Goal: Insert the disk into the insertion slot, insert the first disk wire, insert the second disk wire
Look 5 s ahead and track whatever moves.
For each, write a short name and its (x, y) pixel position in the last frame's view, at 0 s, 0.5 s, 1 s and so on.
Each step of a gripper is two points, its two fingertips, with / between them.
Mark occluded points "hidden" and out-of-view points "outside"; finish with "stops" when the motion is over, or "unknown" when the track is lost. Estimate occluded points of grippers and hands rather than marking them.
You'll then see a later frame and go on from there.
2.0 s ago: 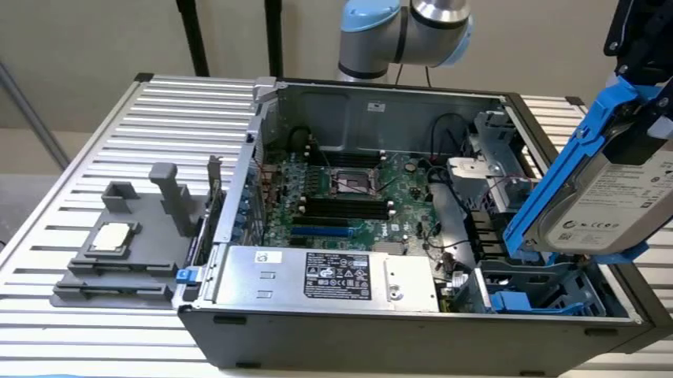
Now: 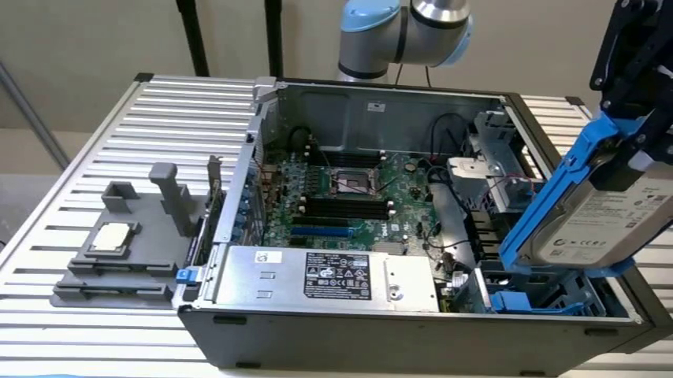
hard disk in blue caddy: (609, 205) (604, 212) (600, 220) (595, 226) (591, 227) (584, 216) (584, 209) (588, 203) (591, 198) (595, 192) (595, 192)
gripper: (589, 124)/(605, 142) (585, 131)/(601, 149) (580, 137)/(594, 155) (574, 143)/(588, 161) (566, 146)/(580, 163) (559, 137)/(572, 154) (554, 129)/(566, 146) (554, 130)/(566, 146) (563, 122)/(576, 138) (573, 111)/(587, 128) (571, 115)/(585, 132)

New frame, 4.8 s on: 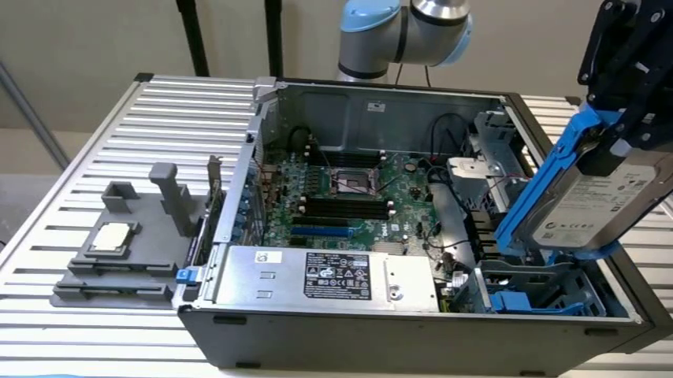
hard disk in blue caddy: (597, 189) (593, 196) (588, 200) (581, 189) (575, 179) (574, 177) (579, 170) (583, 179) (588, 189) (592, 204) (593, 217)
gripper: (573, 112)/(587, 129) (567, 119)/(581, 135) (561, 122)/(574, 139) (553, 113)/(565, 129) (546, 104)/(558, 120) (545, 104)/(557, 120) (553, 98)/(565, 114) (559, 104)/(571, 120) (564, 114)/(577, 131) (570, 127)/(583, 145) (571, 139)/(584, 158)

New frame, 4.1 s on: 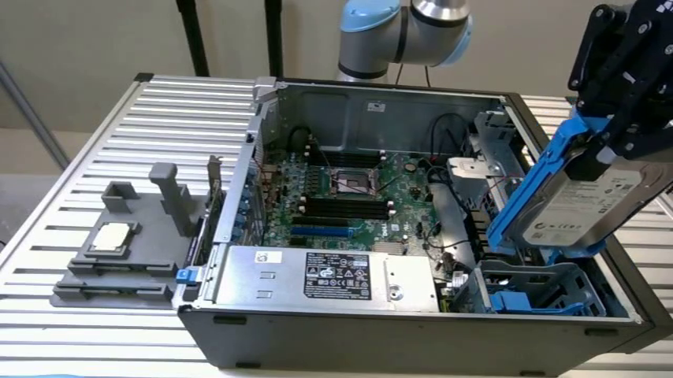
hard disk in blue caddy: (589, 191) (593, 208) (592, 219) (588, 226) (587, 227) (587, 229) (587, 230) (587, 231) stops
gripper: (565, 116)/(578, 133) (571, 130)/(584, 149) (570, 140)/(582, 159) (564, 146)/(576, 165) (562, 148)/(574, 167) (563, 149)/(575, 167) stops

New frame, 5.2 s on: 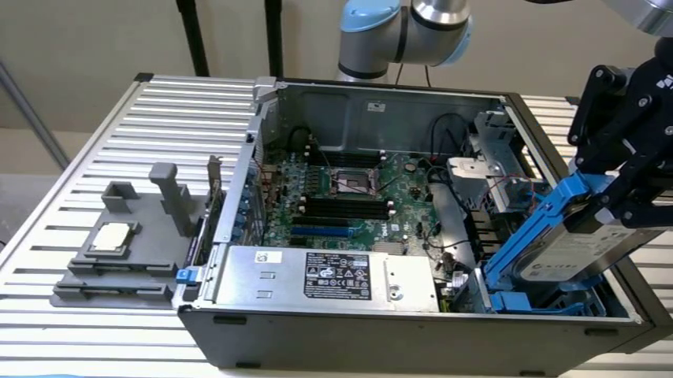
gripper: (562, 154)/(574, 172) (561, 155)/(573, 173) (559, 157)/(571, 175) (557, 158)/(569, 176) (555, 158)/(567, 176) (552, 157)/(564, 175) (550, 156)/(562, 174) stops

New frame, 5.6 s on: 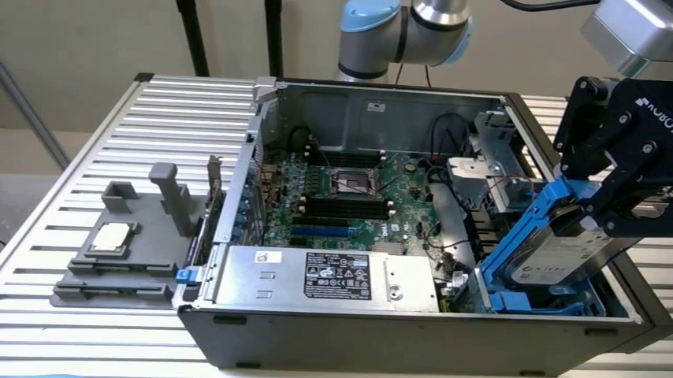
hard disk in blue caddy: (571, 238) (541, 276) (516, 306) stops
gripper: (548, 154)/(561, 175) (546, 148)/(566, 179) (544, 142)/(571, 183) (545, 142)/(572, 183) (545, 142)/(572, 183) (545, 142)/(572, 183) (545, 142)/(572, 183) (549, 142)/(575, 183) (559, 145)/(585, 184) (558, 149)/(584, 188) (558, 154)/(583, 192)

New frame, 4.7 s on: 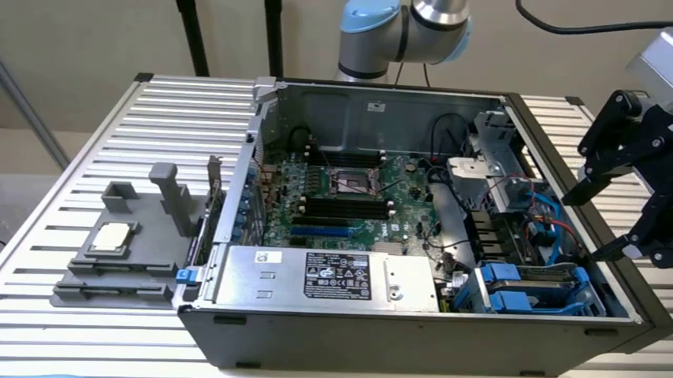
gripper: (558, 151)/(583, 189) (558, 156)/(583, 194) (556, 162)/(581, 199) (553, 172)/(571, 198) (543, 168)/(557, 189) (538, 166)/(552, 186) (539, 171)/(554, 190) (533, 171)/(547, 191) (525, 167)/(545, 194) (524, 172)/(547, 204) (530, 180)/(554, 213)

